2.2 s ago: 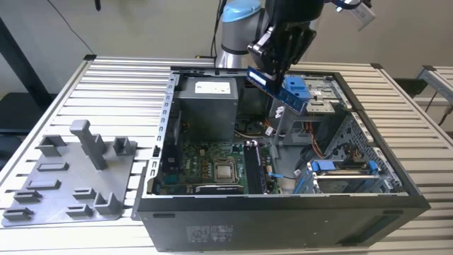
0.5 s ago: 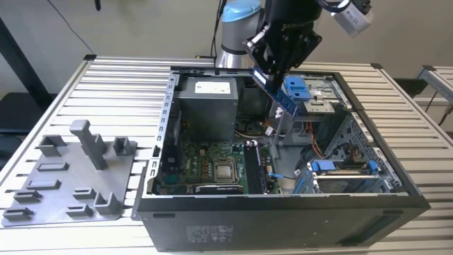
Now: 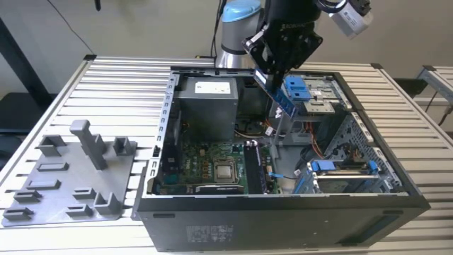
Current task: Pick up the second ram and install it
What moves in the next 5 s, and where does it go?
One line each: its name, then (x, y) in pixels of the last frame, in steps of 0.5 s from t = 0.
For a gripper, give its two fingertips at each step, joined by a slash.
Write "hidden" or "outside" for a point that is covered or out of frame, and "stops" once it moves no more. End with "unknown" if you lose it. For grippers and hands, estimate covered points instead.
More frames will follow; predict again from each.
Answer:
blue RAM stick: (275, 94) (275, 94) (274, 94) (274, 94) (273, 95) (273, 96) (273, 98) (273, 100) (272, 102) stops
gripper: (274, 88)/(272, 88) (274, 88)/(271, 89) (273, 88)/(271, 89) (273, 89)/(271, 89) (273, 89)/(271, 89) (273, 89)/(271, 90) (273, 91)/(271, 92) (272, 94)/(270, 94) (272, 95)/(270, 96) stops

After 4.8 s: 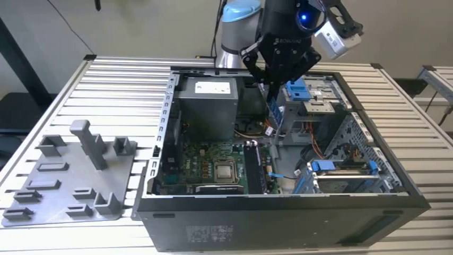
blue RAM stick: (272, 104) (271, 106) (271, 107) (270, 108) (270, 110) (270, 111) (270, 113) (269, 115) (269, 117) stops
gripper: (271, 98)/(269, 98) (271, 99)/(269, 99) (271, 100)/(269, 100) (270, 101)/(268, 101) (270, 102)/(268, 102) (270, 104)/(268, 104) (269, 105)/(267, 105) (269, 106)/(267, 106) (268, 108)/(266, 109) (268, 110)/(266, 111) (267, 112)/(265, 112)

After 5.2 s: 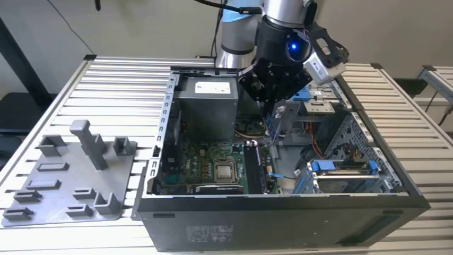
blue RAM stick: (268, 121) (268, 123) (267, 125) (267, 126) (266, 129) (265, 132) (265, 135) (264, 138) (263, 141) (261, 145) (261, 148)
gripper: (267, 113)/(265, 113) (267, 115)/(265, 115) (266, 116)/(264, 117) (266, 118)/(264, 119) (265, 120)/(263, 120) (265, 123)/(263, 123) (264, 126)/(262, 126) (263, 129)/(261, 129) (263, 132)/(261, 132) (261, 136)/(259, 136) (260, 140)/(258, 140)

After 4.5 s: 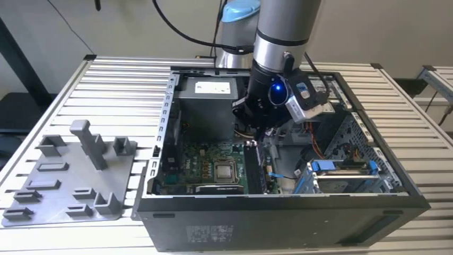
blue RAM stick: (261, 145) (261, 148) (260, 151) (259, 154) (259, 157) (258, 161) (258, 162) (257, 163) (253, 164) stops
gripper: (261, 136)/(259, 136) (260, 140)/(258, 140) (259, 144)/(257, 144) (259, 149)/(257, 149) (259, 153)/(257, 153) (258, 157)/(256, 158) (258, 161)/(256, 161) (258, 161)/(256, 161) (254, 162)/(252, 162) stops

